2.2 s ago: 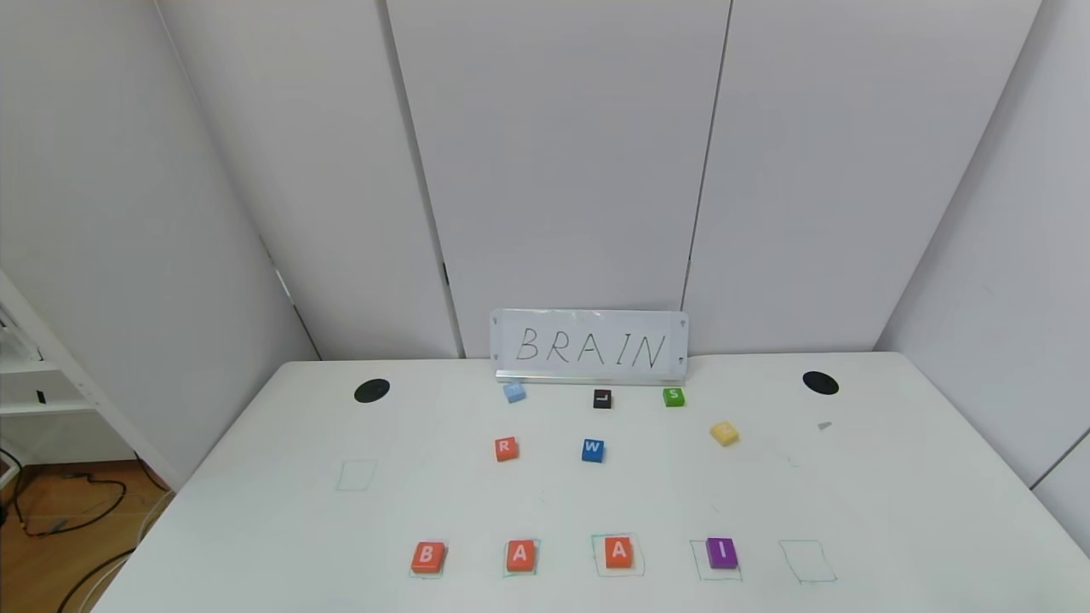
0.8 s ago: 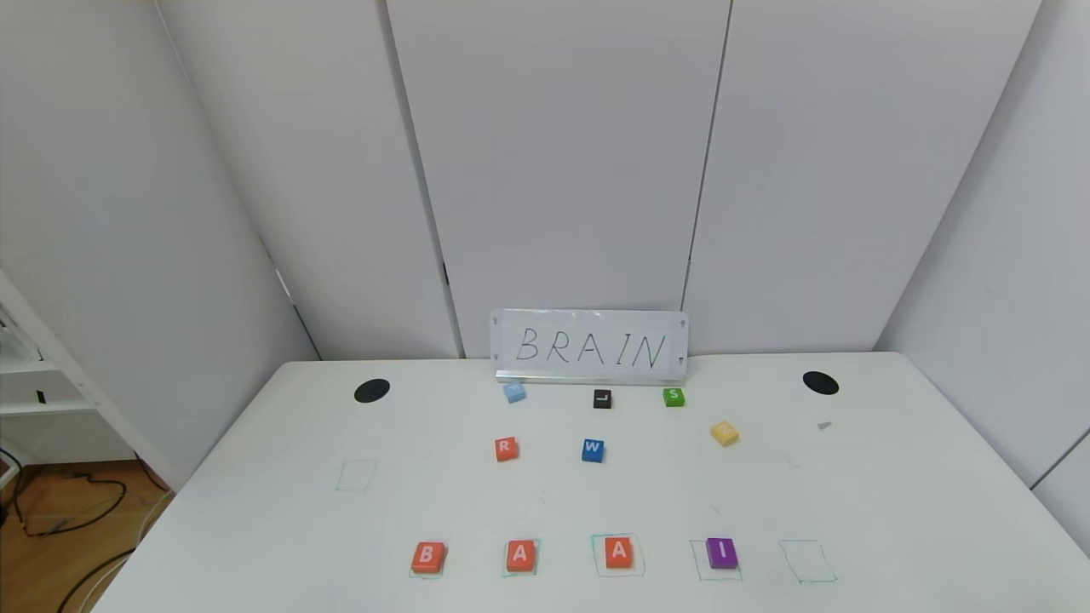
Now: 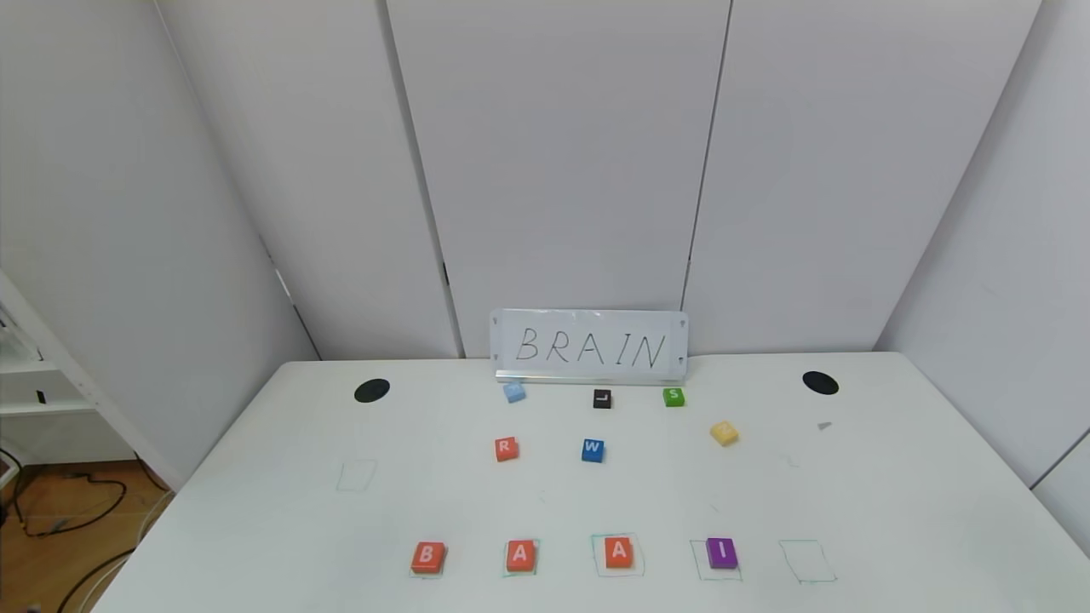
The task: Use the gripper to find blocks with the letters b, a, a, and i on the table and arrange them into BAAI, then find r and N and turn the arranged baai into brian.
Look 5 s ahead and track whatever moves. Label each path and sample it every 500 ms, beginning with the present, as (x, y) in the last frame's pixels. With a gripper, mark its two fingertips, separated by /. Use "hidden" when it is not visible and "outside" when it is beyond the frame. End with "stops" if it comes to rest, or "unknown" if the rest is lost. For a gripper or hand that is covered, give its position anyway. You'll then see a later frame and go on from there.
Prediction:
robot's left gripper: outside (20, 482)/(143, 515) (160, 395)/(275, 403) (205, 439)/(317, 427) (271, 470)/(383, 442) (351, 503)/(462, 483) (419, 519)/(518, 504) (454, 546)/(546, 536) (469, 558)/(554, 549) (473, 565)/(556, 556) (474, 569)/(555, 560)
robot's right gripper: outside outside/(1068, 403) (1057, 426)/outside (968, 424)/(1078, 422) (961, 437)/(1069, 433) (972, 435)/(1082, 430) (970, 448)/(1081, 438) stops

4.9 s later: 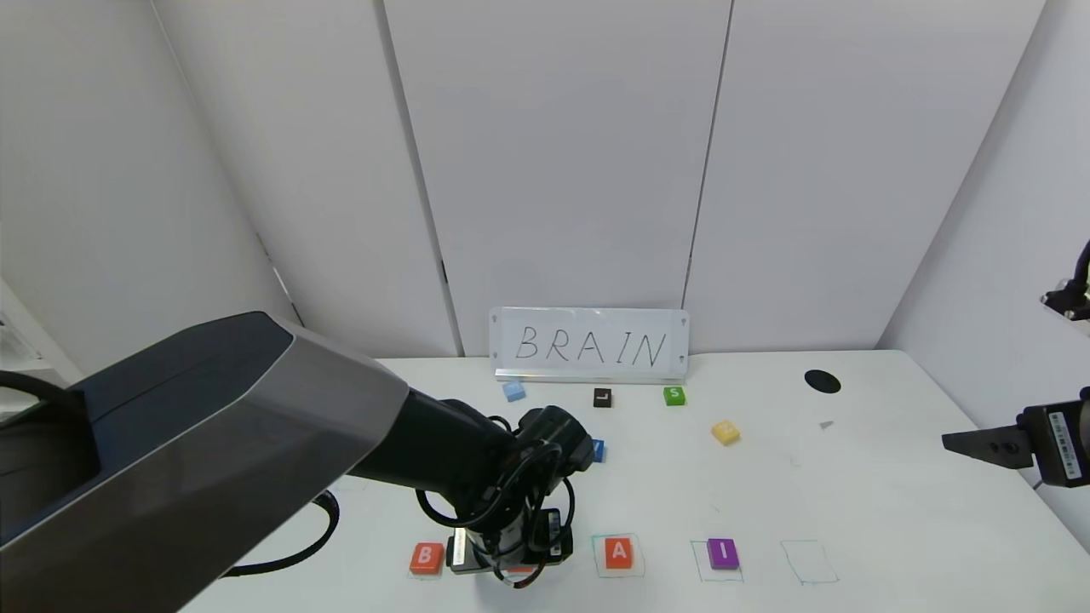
red letter A block: (521, 555) (521, 555) hidden hidden hidden (417, 500) (369, 490) (348, 484) stops
robot's left gripper: (473, 569)/(556, 560) (498, 569)/(535, 565) (505, 565)/(527, 563) (502, 562)/(525, 560) (471, 530)/(495, 531) (400, 506)/(424, 507) (353, 496)/(376, 495) (329, 490)/(351, 490) stops

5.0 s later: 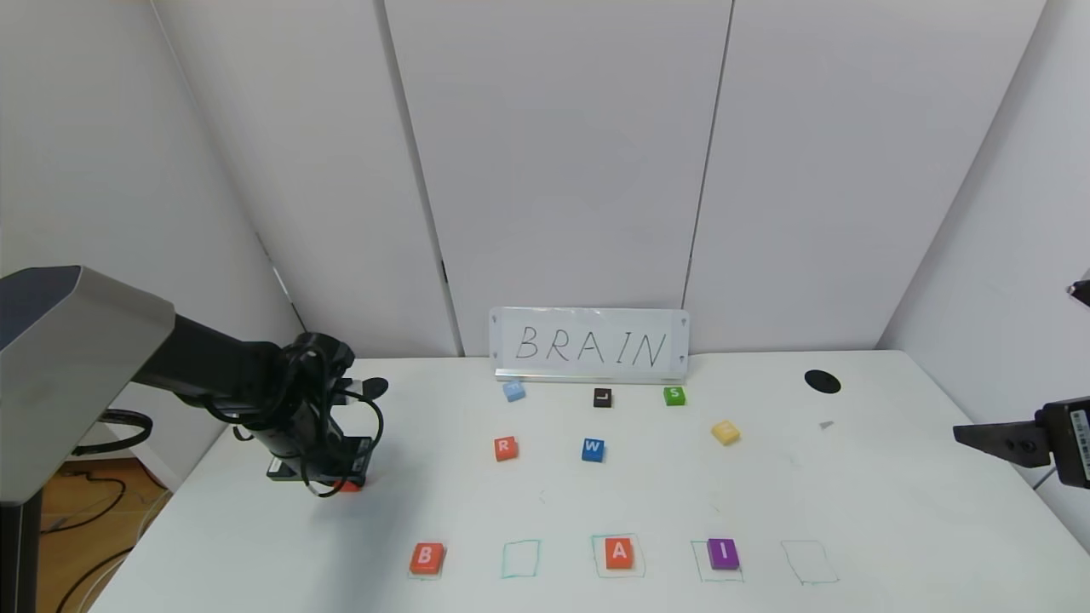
robot's left gripper: (333, 488)/(353, 488) (334, 486)/(354, 485) (323, 486)/(362, 484) (312, 476)/(373, 472) (342, 462)/(415, 448) (407, 441)/(481, 419) (442, 433)/(511, 416) (465, 441)/(530, 426) (469, 451)/(533, 434) (478, 455)/(528, 442) (495, 451)/(513, 447)

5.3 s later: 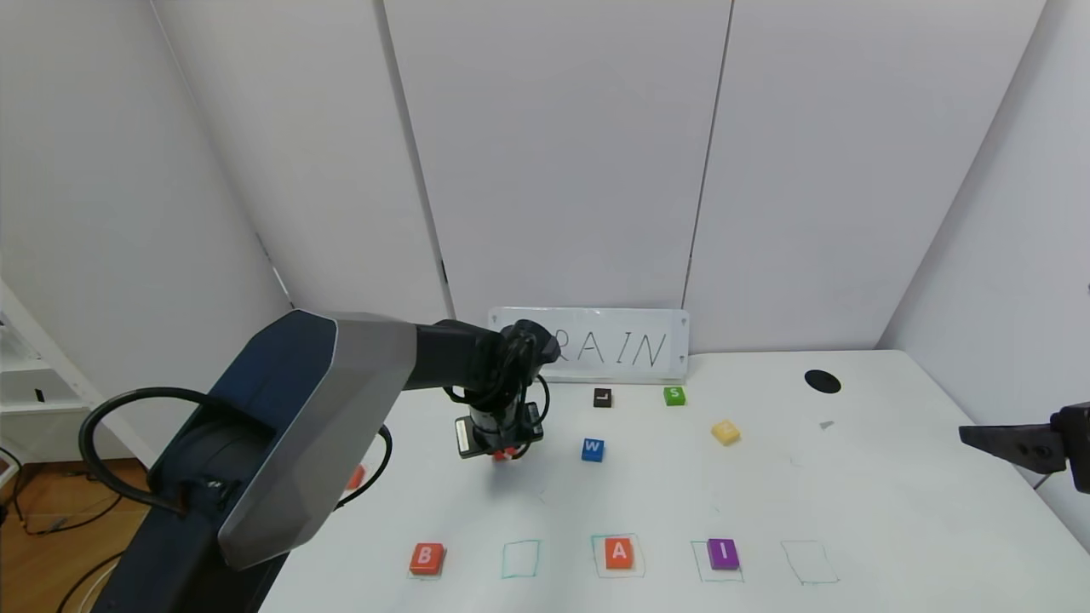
red letter R block: (504, 450) (503, 463) (513, 494) hidden hidden hidden hidden (521, 555) stops
robot's left gripper: (495, 451)/(512, 446) (492, 468)/(511, 464) (498, 495)/(519, 492) (504, 530)/(526, 527) (507, 552)/(529, 550) (502, 561)/(523, 559) (505, 562)/(527, 560) (494, 562)/(542, 560) (474, 540)/(547, 539) (432, 500)/(519, 516) (393, 466)/(483, 495)
robot's right gripper: (984, 444)/outside (986, 444)/outside (986, 445)/outside (982, 447)/outside (973, 455)/(1083, 432) (970, 457)/(1080, 434) (970, 458)/(1080, 435) (971, 458)/(1081, 434) (971, 457)/(1081, 434) (964, 461)/(1075, 447) (943, 475)/(1053, 460)

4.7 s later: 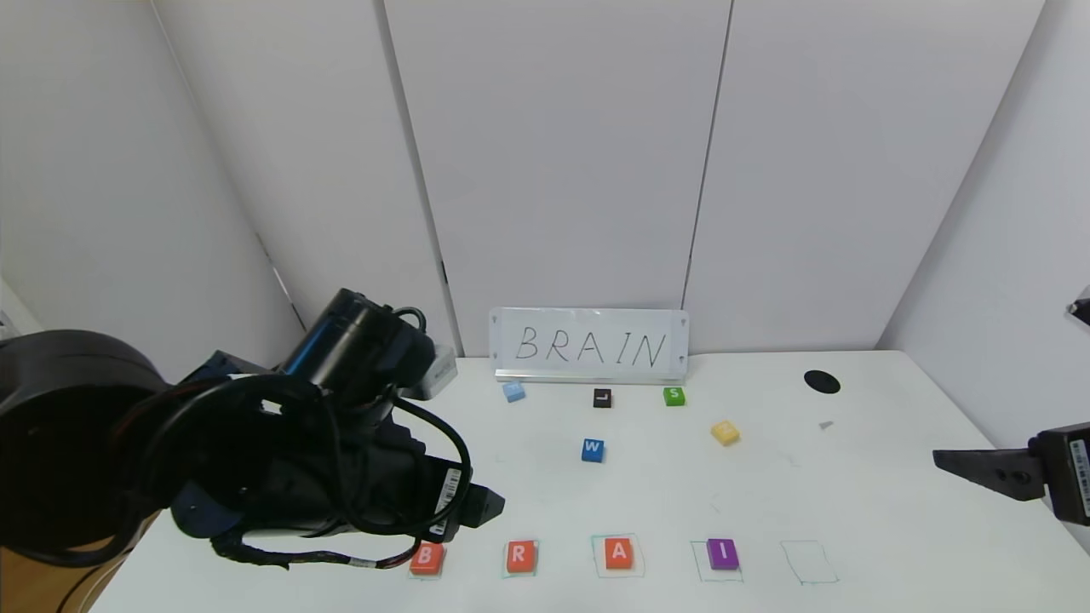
robot's left gripper: (406, 484)/(496, 506) (374, 456)/(466, 485) (357, 431)/(449, 456) (341, 423)/(433, 445) (338, 425)/(429, 448) (335, 424)/(423, 446) (336, 428)/(423, 452) stops
robot's right gripper: (955, 469)/(1064, 454) (933, 504)/(1038, 489) (923, 475)/(1030, 459) (855, 451)/(950, 433) (807, 422)/(882, 394) (771, 423)/(832, 393) (738, 430)/(790, 402) (706, 446)/(755, 417) (694, 439)/(745, 416) (694, 442)/(746, 423) (697, 444)/(749, 426)

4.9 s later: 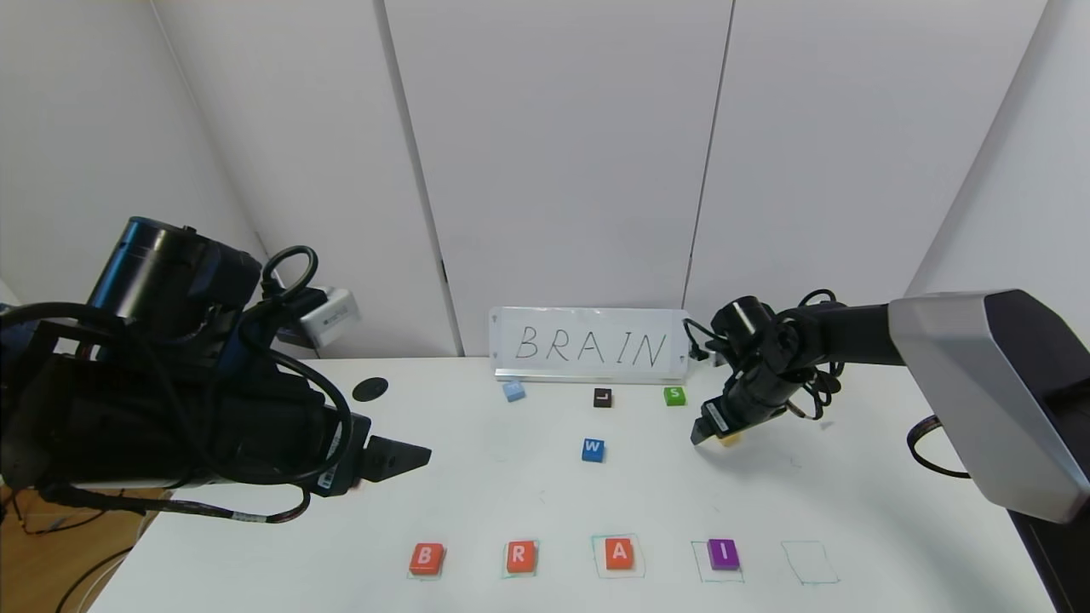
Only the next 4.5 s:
yellow letter block: (727, 434) (726, 436) (734, 435) (743, 433) (760, 437) (789, 453) (828, 491) (853, 530) (858, 533) (857, 547)
robot's left gripper: (337, 431)/(423, 457) (337, 432)/(423, 458) (336, 432)/(423, 458) (338, 434)/(424, 461) (338, 434)/(425, 461) (340, 437)/(425, 466) (348, 446)/(431, 482) (360, 463)/(441, 507) (379, 476)/(456, 529) (372, 469)/(449, 515)
robot's right gripper: (696, 444)/(748, 425) (707, 443)/(745, 429) (719, 440)/(734, 435) (732, 440)/(747, 435) (758, 446)/(775, 440) (789, 460)/(804, 451) (841, 513)/(851, 497) (864, 561)/(864, 538) (879, 558)/(877, 533) (876, 577)/(869, 551)

